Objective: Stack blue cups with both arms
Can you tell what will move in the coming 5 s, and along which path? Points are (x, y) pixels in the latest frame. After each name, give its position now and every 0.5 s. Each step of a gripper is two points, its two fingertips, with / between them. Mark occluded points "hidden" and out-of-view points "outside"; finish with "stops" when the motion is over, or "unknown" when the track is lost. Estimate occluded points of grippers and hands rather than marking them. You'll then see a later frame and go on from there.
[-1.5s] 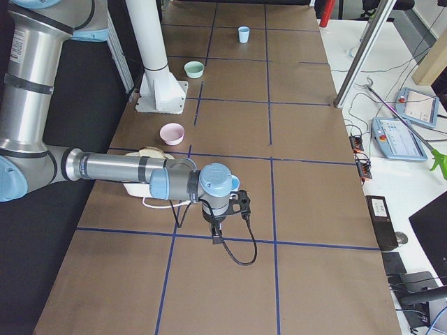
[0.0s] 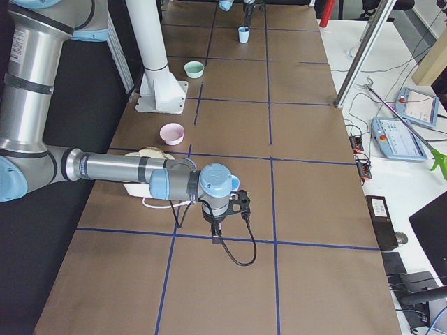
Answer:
light blue cup: (244, 34) (244, 34) (246, 34) (249, 44) (252, 64) (248, 82) (245, 89) (244, 92) stops
robot's left gripper: (249, 27)/(246, 32) (246, 31)/(245, 35) (246, 34)/(246, 34) (253, 35)/(253, 36) (254, 58)/(254, 58) (245, 84)/(245, 84) (243, 88)/(243, 90) (245, 78)/(244, 86) (250, 46)/(246, 54) (258, 7)/(252, 13) outside
robot's right gripper: (213, 214)/(216, 238) (212, 214)/(215, 238) (213, 214)/(216, 238) (213, 214)/(216, 238) (213, 214)/(216, 238) (213, 214)/(216, 238) (213, 213)/(216, 237) (213, 212)/(216, 236) (214, 211)/(217, 236) (217, 208)/(221, 232) (224, 194)/(228, 216)

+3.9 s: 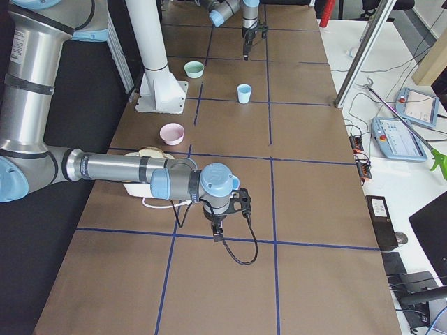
light blue cup: (231, 186) (231, 186) (231, 186) (231, 186) (231, 186) (231, 186) (231, 186) (235, 174) (239, 160) (242, 125) (245, 89)
robot's left gripper: (248, 55)/(245, 63) (258, 14)/(252, 21) outside outside stops
robot's right gripper: (214, 212)/(217, 236) (216, 209)/(220, 233) (222, 199)/(226, 222) (228, 177)/(229, 198) (228, 179)/(227, 199) (231, 185)/(231, 204) (230, 189)/(230, 204) (230, 191)/(230, 193) (239, 165)/(239, 166) (250, 115)/(250, 115) (244, 88)/(243, 89)

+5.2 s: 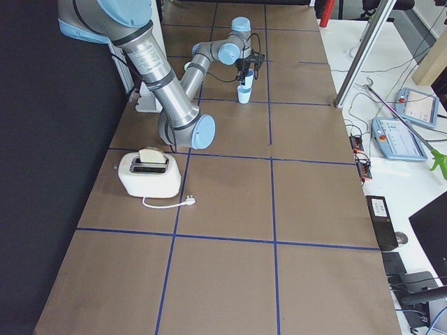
light blue cup: (247, 78) (245, 86) (244, 91) stops
robot's right gripper: (243, 85)/(243, 86) (242, 85)/(242, 86) (241, 85)/(239, 89) (246, 83)/(241, 94) (255, 110)/(255, 124) (250, 164)/(255, 184) (225, 214)/(230, 238) (216, 227)/(219, 253) stops

